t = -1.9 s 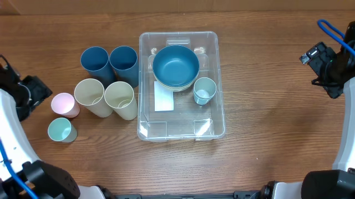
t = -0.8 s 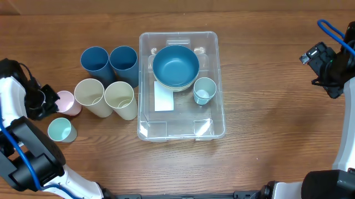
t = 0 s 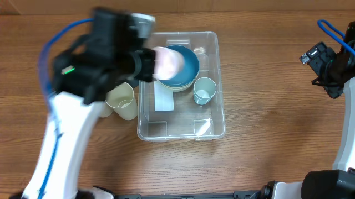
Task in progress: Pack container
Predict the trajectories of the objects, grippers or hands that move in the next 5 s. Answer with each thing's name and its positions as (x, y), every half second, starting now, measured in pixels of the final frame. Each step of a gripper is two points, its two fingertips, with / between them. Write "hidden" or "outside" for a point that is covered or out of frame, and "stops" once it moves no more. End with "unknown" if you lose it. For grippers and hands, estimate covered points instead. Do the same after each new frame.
small pink cup: (167, 63) (200, 82) (205, 88) stops
small mint green cup: hidden (62, 130) (62, 130) (62, 130) (62, 130) (62, 130) (62, 130) (62, 130) (62, 130) (64, 126) (57, 65)
robot's left gripper: (155, 59)/(155, 59) (198, 77)/(198, 77) (186, 74)/(201, 83) (141, 65)/(160, 71) (47, 108)/(67, 100) (44, 161)/(66, 134) (55, 147)/(70, 127) (53, 149)/(66, 129) (50, 148)/(60, 132) (61, 139)/(61, 139) (42, 75)/(42, 75)

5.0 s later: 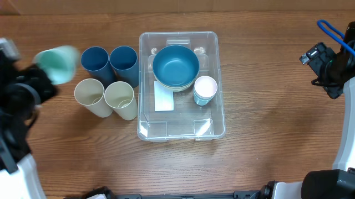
small mint green cup: (57, 65) (170, 78) (200, 84) (205, 87) stops
tall dark blue cup: (98, 66) (98, 66) (98, 66) (98, 66) (98, 66) (98, 66) (98, 64) (95, 50) (105, 53) (146, 76) (174, 87)
robot's left gripper: (42, 75)/(42, 75) (174, 69)/(174, 69) (191, 75)/(191, 75) (174, 63)/(187, 71) (76, 47)/(98, 41) (69, 60)/(86, 53) (83, 63)/(84, 63) (69, 63)/(69, 63) (85, 56)/(85, 56) (134, 79)/(134, 79) (162, 78)/(162, 78)

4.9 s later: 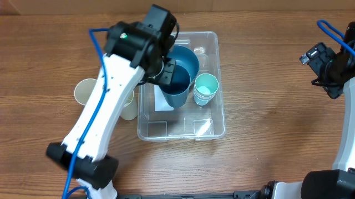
tall dark blue cup: (175, 86) (169, 93) (163, 100) (162, 98) (162, 98) (162, 98) (162, 98) (162, 97) (169, 98) (174, 98) (175, 99)
robot's left gripper: (160, 78)/(160, 78) (172, 78)/(174, 79) (167, 79)/(175, 81) (148, 79)/(160, 83) (158, 87)/(169, 90) (162, 88)/(173, 91) (160, 90)/(171, 93) (159, 89)/(171, 92) (168, 91)/(177, 94) (173, 92)/(182, 95) (171, 80)/(185, 85)

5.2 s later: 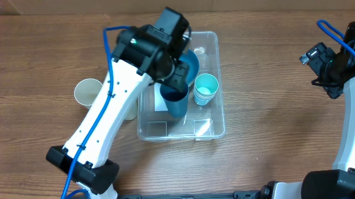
tall dark blue cup: hidden (125, 66) (127, 64) (121, 48) (136, 47) (168, 64) (173, 72) (171, 78) (170, 81) (173, 77) (173, 85)
robot's left gripper: (160, 73)/(179, 78) (93, 53)/(112, 47) (112, 62)/(120, 60) (109, 56)/(109, 56) (111, 29)/(111, 29) (150, 54)/(150, 54) (150, 78)/(150, 78) (153, 74)/(153, 74) (153, 73)/(153, 73) (155, 69)/(155, 69) (148, 67)/(164, 71)

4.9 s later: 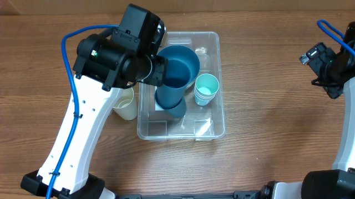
tall dark blue cup: (171, 100) (175, 98) (175, 98) (176, 98) (176, 98) (175, 98) (175, 98) (175, 98) (176, 98) stops
tall dark blue cup: (173, 83) (174, 92) (174, 93) (175, 94) (175, 94) (174, 93) (174, 93) (175, 93) (176, 94) (175, 94) (178, 91)
tall cream cup: hidden (93, 98) (93, 98) (93, 98) (94, 98) (103, 97) (118, 95) (133, 93) (146, 106) (149, 112) (154, 109)
robot's left gripper: (148, 69)/(163, 72) (142, 73)/(157, 76) (43, 82)/(72, 72) (54, 99)/(73, 88) (69, 103)/(81, 96) (77, 103)/(77, 103) (45, 83)/(45, 83) (109, 90)/(109, 90) (128, 105)/(128, 105) (131, 111)/(131, 111) (137, 106)/(140, 106)

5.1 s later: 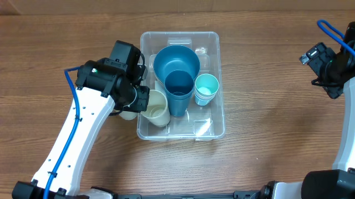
tall cream cup: (121, 101) (121, 101) (121, 101) (118, 98) (114, 96) (119, 86) (131, 94) (139, 104) (159, 107) stops
robot's left gripper: (138, 105)/(141, 105) (121, 98)/(138, 99) (88, 90)/(107, 86) (103, 93)/(110, 91) (100, 96)/(100, 96) (99, 89)/(99, 89) (108, 95)/(108, 95) (119, 105)/(119, 105) (113, 96)/(128, 97) (56, 77)/(95, 67) (52, 78)/(91, 67)

